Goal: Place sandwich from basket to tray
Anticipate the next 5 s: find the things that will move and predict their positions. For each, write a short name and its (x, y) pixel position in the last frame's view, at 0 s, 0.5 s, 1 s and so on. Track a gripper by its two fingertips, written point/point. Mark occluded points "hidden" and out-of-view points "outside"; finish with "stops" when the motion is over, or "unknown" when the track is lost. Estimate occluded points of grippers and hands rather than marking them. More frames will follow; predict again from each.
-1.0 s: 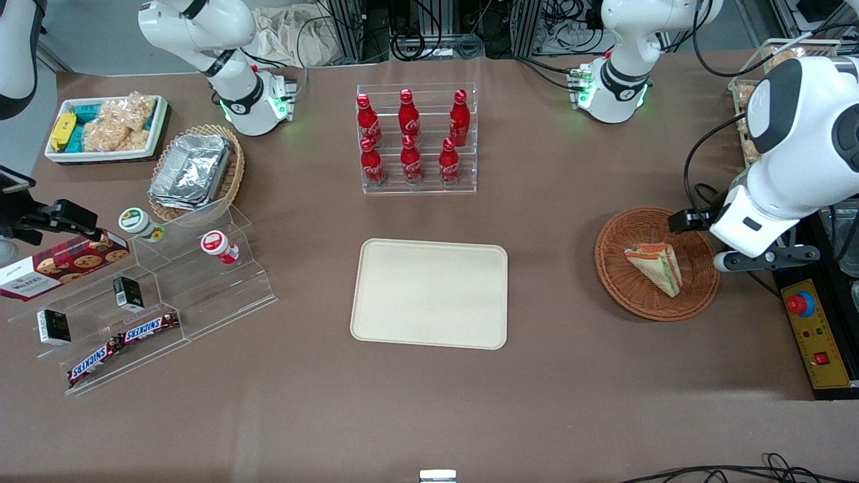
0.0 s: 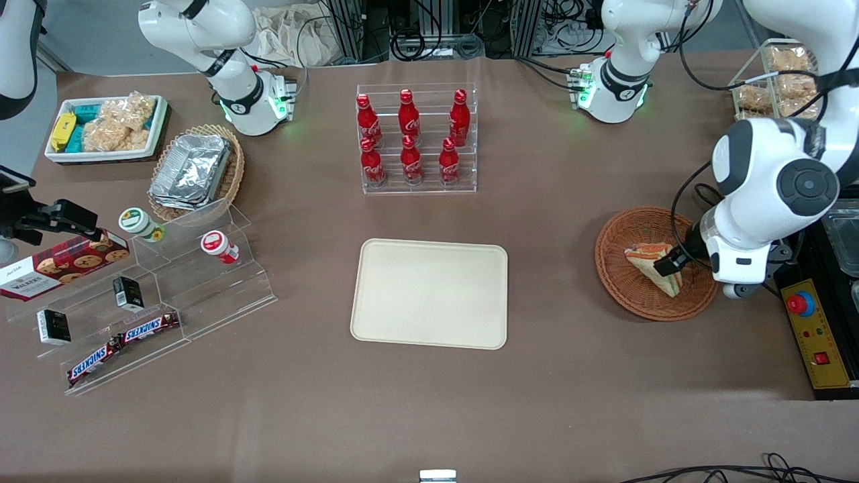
wrapped triangular sandwich: (658, 267) (658, 267) (658, 267) (658, 267) (661, 267) (663, 262) hidden hidden hidden hidden (479, 295)
gripper: (665, 272)/(694, 245) (660, 277)/(682, 251) (662, 282)/(681, 256) (654, 285)/(672, 261) (662, 277)/(671, 268) (666, 264)/(675, 261) (542, 261)/(551, 261) (484, 293)/(492, 293) (471, 292)/(478, 292) (469, 298)/(500, 297) (517, 280)/(559, 275)

